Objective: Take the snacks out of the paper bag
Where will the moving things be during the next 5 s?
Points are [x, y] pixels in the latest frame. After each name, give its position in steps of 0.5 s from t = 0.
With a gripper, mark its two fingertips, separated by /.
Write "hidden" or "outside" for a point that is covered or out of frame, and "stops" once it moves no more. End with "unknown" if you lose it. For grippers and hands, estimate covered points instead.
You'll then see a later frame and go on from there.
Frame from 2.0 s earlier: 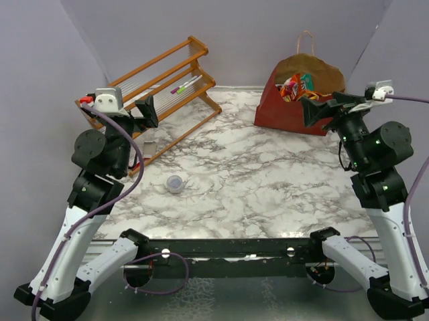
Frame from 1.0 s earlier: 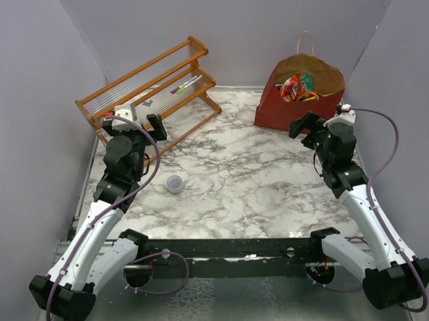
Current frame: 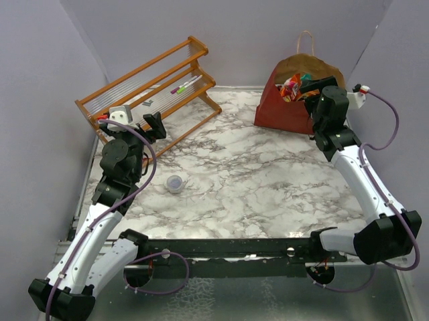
red paper bag: [299, 96] [299, 96] [299, 99] [301, 117] [310, 139] stops
red-orange fruit candy packet: [291, 88] [291, 88] [292, 94] [295, 116] [302, 142] [302, 142] [302, 142] hidden hidden [302, 142] [302, 142]
teal candy packet: [304, 84] [304, 84] [303, 88] [299, 107] [306, 130] [306, 130] [306, 130] hidden hidden [306, 130] [305, 130]
yellow M&M's packet: hidden hidden [307, 106] [309, 127] [318, 152] stops
large orange snack packet: [312, 95] hidden [314, 99] [316, 116] [323, 142] stops
robot's left gripper: [130, 116]/[158, 112] [132, 116]/[160, 112] [135, 117]/[163, 114] [154, 119]/[181, 119] [224, 91]/[248, 101] [301, 106]/[323, 124] [295, 119]/[315, 134] [301, 128]/[319, 144] [299, 121]/[319, 140] [232, 86]/[260, 103] [182, 118]/[208, 128]
robot's right gripper: [306, 81]/[313, 100] [306, 81]/[308, 92] [309, 103]/[309, 103] [331, 134]/[332, 134] [337, 158]/[339, 158] [340, 157]/[343, 158] [342, 159]/[344, 159] [341, 160]/[342, 161] [358, 141]/[371, 143] [324, 97]/[346, 102] [297, 113]/[317, 120]

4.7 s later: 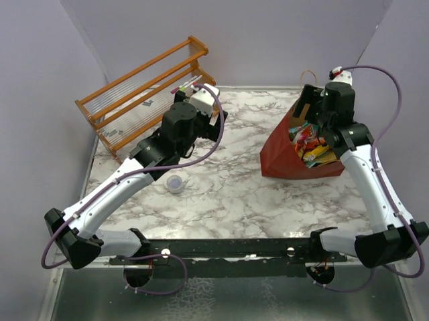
red-orange fruit candy packet: [302, 142] [302, 142] [303, 142] [296, 142] [263, 144] [230, 147] [218, 144] [209, 142] stops
robot's left gripper: [193, 107]/[220, 119] [178, 116]/[205, 126] [175, 114]/[203, 123] [173, 114]/[201, 122] [169, 115]/[197, 121] [119, 123]/[149, 115] [103, 125]/[132, 112] [99, 127]/[128, 113] [102, 126]/[131, 113] [107, 126]/[135, 114] [113, 125]/[141, 114]
robot's right gripper: [298, 105]/[322, 111] [299, 124]/[316, 130] [302, 131]/[304, 132] [333, 100]/[333, 100] [281, 79]/[282, 79] [208, 127]/[209, 127] [213, 125]/[213, 125] [194, 126]/[199, 123] [194, 134]/[208, 126] [244, 121]/[267, 113] [312, 85]/[334, 92]

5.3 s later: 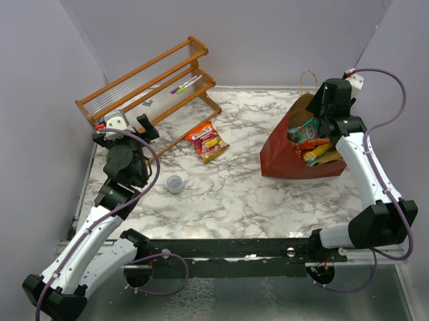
teal candy packet: [305, 130] [304, 132] [304, 130] [309, 116] [305, 105] [251, 125] [221, 128] [219, 117] [211, 120] [205, 132] [204, 134]
robot's right gripper: [314, 103]/[328, 111] [302, 115]/[314, 124] [307, 127]/[307, 128] [325, 111]/[326, 111] [315, 80]/[315, 80] [226, 127]/[226, 127] [223, 115]/[223, 115] [219, 122]/[219, 121] [206, 124]/[206, 124] [193, 131]/[195, 129] [177, 147]/[188, 136]

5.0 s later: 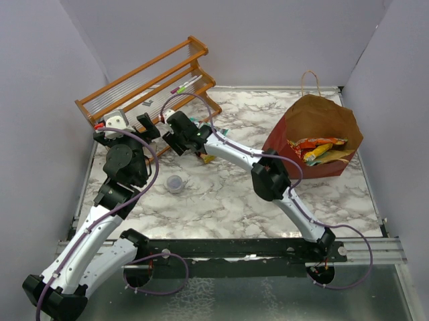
yellow M&M's packet: [318, 152] [318, 152] hidden [318, 152] [318, 152] [318, 152] [317, 152] [315, 150] [314, 144] [312, 140] [309, 144]
large orange snack packet: [321, 142] [321, 142] [321, 142] [321, 142] [321, 142] [321, 142] [321, 142] [319, 142] [319, 136] [318, 131] [314, 138]
robot's left gripper: [118, 123]/[146, 113] [118, 123]/[146, 113] [120, 123]/[148, 113] [141, 121]/[169, 116] [169, 115]/[194, 113] [178, 94]/[204, 94] [175, 95]/[201, 98] [172, 94]/[198, 97] [171, 95]/[196, 98] [170, 100]/[195, 103] [169, 100]/[194, 103]
robot's right gripper: [178, 147]/[189, 136] [196, 119]/[215, 106] [267, 114]/[293, 109] [298, 106]/[322, 109] [300, 115]/[321, 119] [315, 127]/[334, 136] [306, 146]/[319, 154] [311, 148]/[313, 149] [317, 138]/[317, 138] [312, 133]/[317, 135] [307, 133]/[318, 141]

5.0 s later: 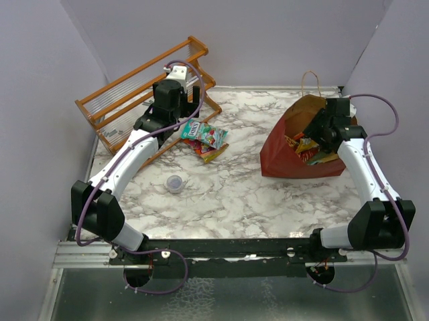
yellow M&M's packet: [309, 144] [308, 145] [310, 143] [315, 134] [310, 98] [217, 136] [192, 152] [182, 172] stops
robot's left gripper: [169, 100]/[194, 103] [167, 100]/[192, 102] [168, 101]/[193, 103] [166, 102]/[191, 103] [163, 118]/[188, 121] [148, 142]/[171, 149] [131, 143]/[156, 150] [127, 146]/[153, 150] [139, 141]/[164, 144] [165, 134]/[189, 133] [171, 125]/[194, 124]
robot's right gripper: [307, 133]/[318, 141] [302, 141]/[311, 148] [308, 143]/[312, 146] [317, 129]/[321, 132] [303, 101]/[307, 100] [213, 150]/[215, 146] [188, 169]/[191, 165] [177, 154]/[180, 149] [210, 122]/[217, 117] [286, 93]/[301, 93] [299, 112]/[315, 117]

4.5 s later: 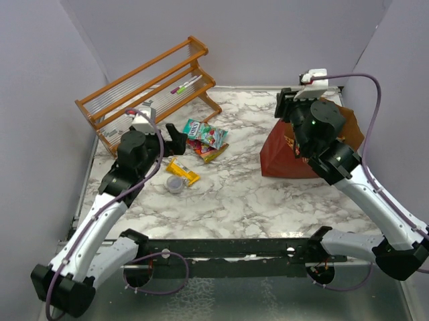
large orange snack packet: [319, 137] [318, 137] [317, 137] [316, 137] [316, 138] [315, 138] [314, 138] [316, 118] [277, 96] [227, 128] [203, 136]
robot's left gripper: [162, 134]/[186, 134] [172, 129]/[195, 127] [170, 110]/[195, 111] [170, 105]/[195, 108] [170, 104]/[195, 108] [171, 104]/[195, 108] [170, 105]/[194, 109] [167, 112]/[192, 113] [164, 142]/[187, 141] [151, 144]/[174, 145] [137, 150]/[162, 149]
robot's right gripper: [278, 93]/[293, 92] [295, 105]/[309, 108] [315, 133]/[333, 150] [312, 119]/[327, 138] [317, 124]/[327, 141] [320, 135]/[321, 137] [319, 134]/[320, 136] [326, 118]/[327, 120] [288, 90]/[289, 89] [227, 145]/[228, 143] [210, 124]/[211, 123]

